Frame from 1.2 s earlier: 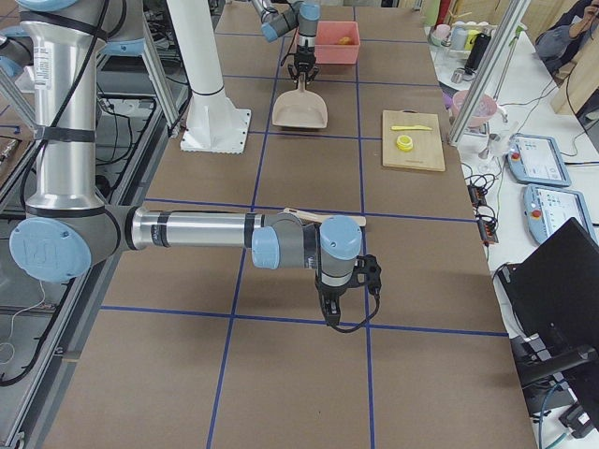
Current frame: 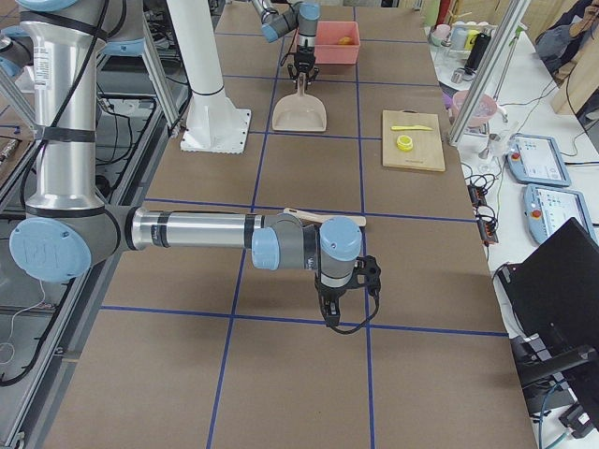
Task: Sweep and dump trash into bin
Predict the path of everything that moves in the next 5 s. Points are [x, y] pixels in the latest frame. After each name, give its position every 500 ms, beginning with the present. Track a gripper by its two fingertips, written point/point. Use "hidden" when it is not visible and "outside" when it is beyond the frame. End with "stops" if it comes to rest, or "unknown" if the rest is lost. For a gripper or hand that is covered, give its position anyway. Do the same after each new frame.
robot's left gripper: [305, 92]/[296, 91] [309, 90]/[291, 88] [315, 83]/[296, 82] [335, 66]/[317, 70] [356, 40]/[344, 50] [358, 13]/[352, 25] outside/[337, 9] outside/[325, 1] stops

